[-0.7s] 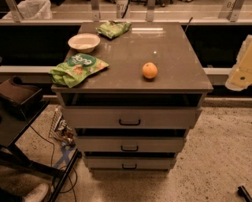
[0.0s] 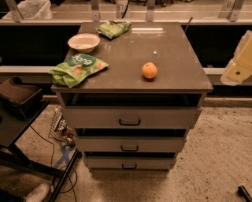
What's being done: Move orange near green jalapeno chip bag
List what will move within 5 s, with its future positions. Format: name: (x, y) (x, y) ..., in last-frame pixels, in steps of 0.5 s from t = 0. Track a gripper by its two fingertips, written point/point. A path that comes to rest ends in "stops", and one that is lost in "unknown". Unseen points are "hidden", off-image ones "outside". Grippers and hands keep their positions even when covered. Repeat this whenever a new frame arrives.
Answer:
orange: (150, 71) (150, 71) (150, 71) (150, 71) (150, 71) (150, 71) (150, 71) (148, 72) (146, 73) (145, 73) (144, 59)
robot gripper: (228, 81)/(250, 20) (200, 71)/(234, 16) (177, 62)/(216, 16) (162, 57)/(202, 19) (153, 64)/(188, 31) (144, 71)/(172, 45) (140, 75)/(164, 53) (139, 76)/(154, 62) (139, 75)/(148, 64) (138, 75)/(147, 65) (138, 62)/(146, 51)

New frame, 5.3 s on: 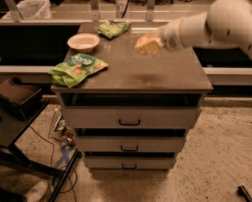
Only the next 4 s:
orange: (144, 45) (147, 22) (150, 13) (147, 14) (136, 16) (134, 21) (134, 26) (134, 29) (134, 30)
robot gripper: (137, 49)/(146, 37) (140, 26)/(147, 16) (143, 12)/(150, 6) (140, 13)/(147, 7) (130, 14)/(138, 10) (128, 19)/(137, 16) (128, 24)/(137, 21) (128, 28)/(138, 24) (127, 28)/(139, 24)

